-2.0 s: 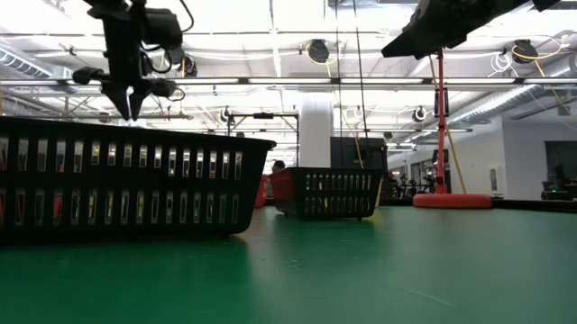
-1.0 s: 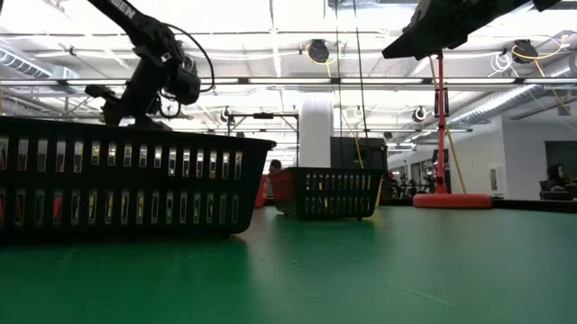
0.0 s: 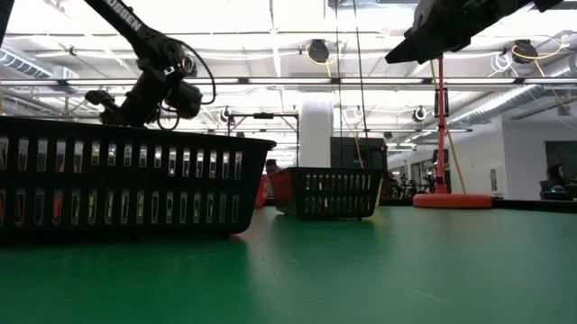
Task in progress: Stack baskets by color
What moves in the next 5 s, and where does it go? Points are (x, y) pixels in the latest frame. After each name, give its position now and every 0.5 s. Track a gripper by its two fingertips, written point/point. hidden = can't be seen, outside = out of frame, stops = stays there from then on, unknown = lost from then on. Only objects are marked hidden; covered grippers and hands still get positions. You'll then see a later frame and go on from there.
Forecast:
robot's left gripper: (106, 147)/(115, 154) (104, 152)/(113, 159) (107, 156)/(108, 157) (113, 151)/(114, 152) (154, 158)/(156, 160) (136, 180)/(136, 180) (125, 186)/(125, 186) (112, 183)/(112, 183) (100, 181)/(100, 181) (93, 156)/(93, 157) (174, 105)/(175, 104)
robot's right gripper: (389, 57)/(389, 57) (393, 64)/(393, 64) (393, 64)/(393, 64) (393, 63)/(393, 63) (393, 64)/(393, 64) (395, 67)/(395, 67) (395, 67)/(395, 67) (395, 68)/(395, 68) (395, 68)/(395, 68) (396, 68)/(396, 68) (391, 47)/(391, 47)

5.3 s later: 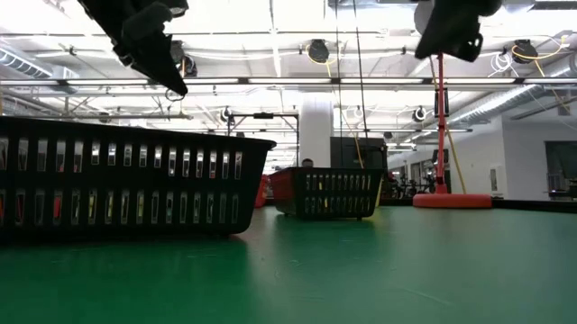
small black slotted basket: (326, 193) (326, 193) (326, 193) (326, 193) (328, 192) (319, 175) (316, 76) (319, 52) (323, 39) (326, 43) (331, 46)
robot's left gripper: (187, 94)/(187, 94) (195, 111)/(195, 110) (191, 117)/(192, 117) (196, 114)/(196, 113) (197, 112)/(198, 112) (207, 102)/(208, 101) (232, 61)/(236, 56) (264, 37)/(276, 25) (295, 29)/(314, 21) (293, 47)/(313, 35) (303, 67)/(321, 55)
robot's right gripper: (421, 60)/(421, 60) (392, 145)/(393, 146) (379, 139)/(390, 146) (363, 167)/(377, 174) (367, 182)/(374, 185) (355, 154)/(356, 154) (349, 68)/(350, 68) (345, 42)/(345, 42) (353, 46)/(354, 46) (356, 49)/(357, 49) (359, 50)/(359, 51)

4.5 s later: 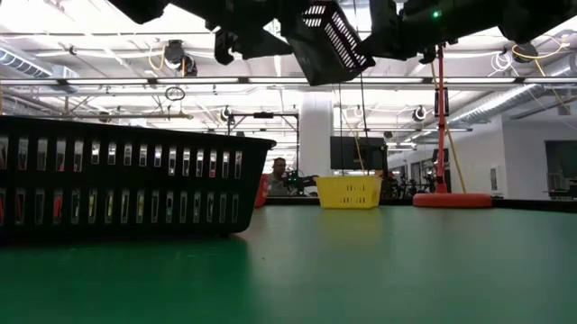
small black slotted basket: (326, 43) (331, 46) (334, 50) (337, 53) (337, 52) (340, 47) (313, 31) (265, 17) (217, 12) (210, 66) (201, 115)
robot's left gripper: (293, 47)/(313, 35) (303, 67)/(321, 55) (309, 66)/(320, 58) (312, 68)/(321, 61) (314, 68)/(316, 67) (315, 67)/(316, 66) (296, 45)/(297, 44) (247, 30)/(248, 29) (199, 24)/(200, 24) (190, 68)/(190, 68) (181, 112)/(181, 112)
robot's right gripper: (356, 49)/(357, 49) (359, 50)/(359, 51) (362, 53)/(363, 53) (361, 56)/(362, 56) (360, 57)/(363, 57) (349, 43)/(364, 48) outside/(367, 6) outside/(369, 10) (364, 5)/(369, 13) (364, 11)/(369, 16) (365, 18)/(369, 21)

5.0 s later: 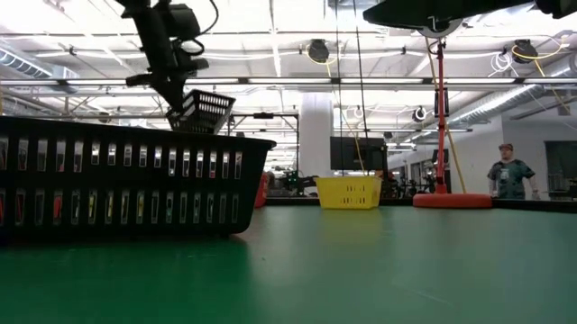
robot's left gripper: (181, 112)/(181, 112) (166, 133)/(166, 133) (160, 148)/(161, 148) (165, 155)/(166, 155) (168, 157)/(170, 157) (168, 157)/(172, 157) (166, 150)/(170, 150) (177, 137)/(185, 137) (165, 158)/(181, 161) (174, 164)/(177, 164) (176, 161)/(177, 161)

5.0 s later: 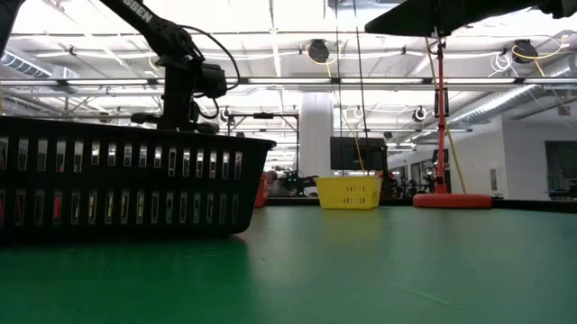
robot's left gripper: (176, 161)/(177, 161) (182, 158)/(183, 158) (176, 160)/(178, 161) (165, 171)/(178, 174) (191, 165)/(200, 169) (199, 167)/(201, 169) (192, 166)/(185, 173) (190, 182)/(184, 187) (184, 184)/(182, 186) (177, 185)/(176, 186) (174, 184)/(173, 185)

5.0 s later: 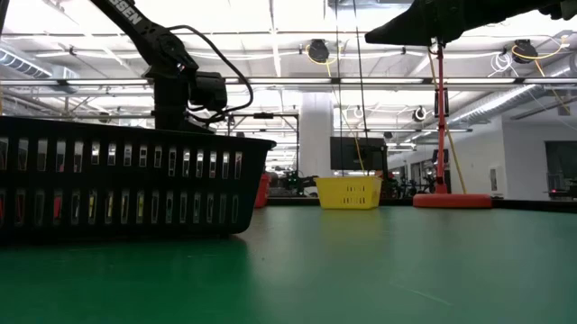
yellow plastic basket: (348, 193) (348, 193) (348, 193) (348, 193) (348, 193) (348, 193) (348, 193) (348, 193) (348, 193) (350, 188) (340, 155)
robot's left gripper: (174, 184)/(173, 185) (176, 183)/(175, 185) (178, 181)/(176, 186) (184, 126)/(190, 127) (202, 86)/(207, 81) (204, 88)/(205, 83) (192, 88)/(188, 79) (195, 82)/(191, 73) (195, 82)/(190, 74) (195, 82)/(191, 73) (201, 77)/(199, 73)
robot's right gripper: (367, 39)/(370, 38) (367, 39)/(370, 38) (367, 39)/(370, 38) (365, 39)/(369, 41) (369, 39)/(374, 55) (361, 69)/(366, 76) (356, 101)/(356, 104) (353, 150)/(353, 143) (353, 178)/(355, 174) (366, 187)/(366, 187) (359, 160)/(359, 160)

